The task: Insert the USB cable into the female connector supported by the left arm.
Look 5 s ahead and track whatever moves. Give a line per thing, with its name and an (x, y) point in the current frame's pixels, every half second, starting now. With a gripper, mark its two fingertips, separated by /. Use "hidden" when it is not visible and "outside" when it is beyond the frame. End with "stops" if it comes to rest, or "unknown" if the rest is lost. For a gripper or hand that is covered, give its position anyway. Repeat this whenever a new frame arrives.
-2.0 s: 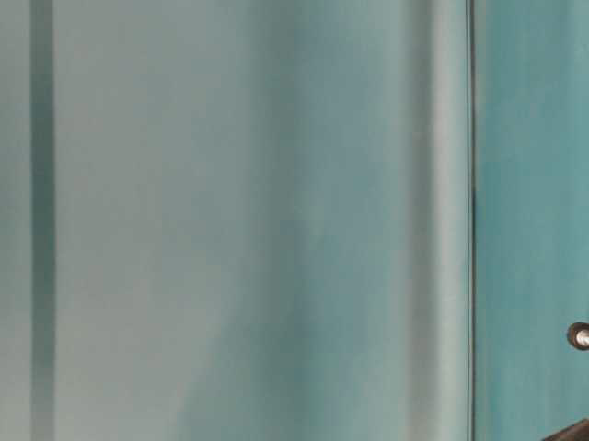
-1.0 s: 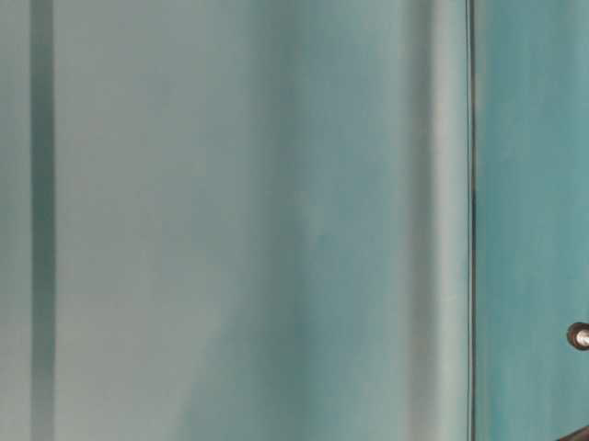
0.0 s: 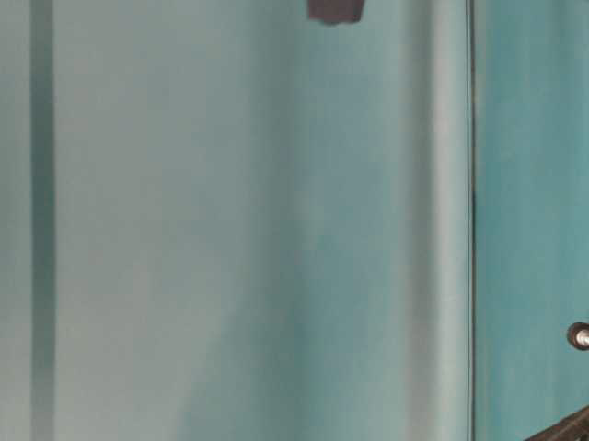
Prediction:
black USB cable: hidden hidden (577, 139) (576, 171) hidden hidden hidden hidden hidden hidden hidden
right gripper: outside outside (584, 145)/(577, 151) (583, 182)/(576, 187) outside outside outside outside outside outside outside

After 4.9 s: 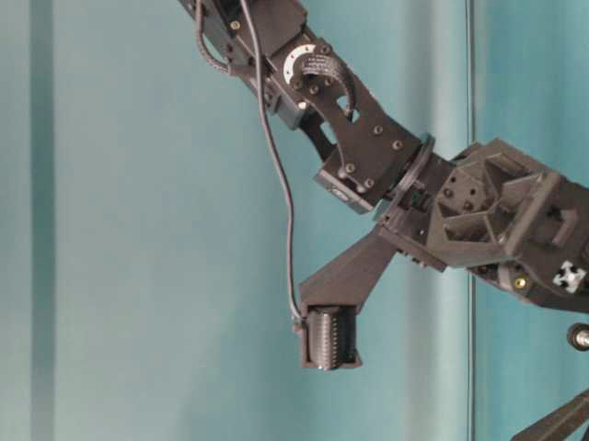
round black and metal connector fixture: (580, 336) (580, 336) (580, 336) (580, 334) (580, 333) (580, 330) (583, 322) stops

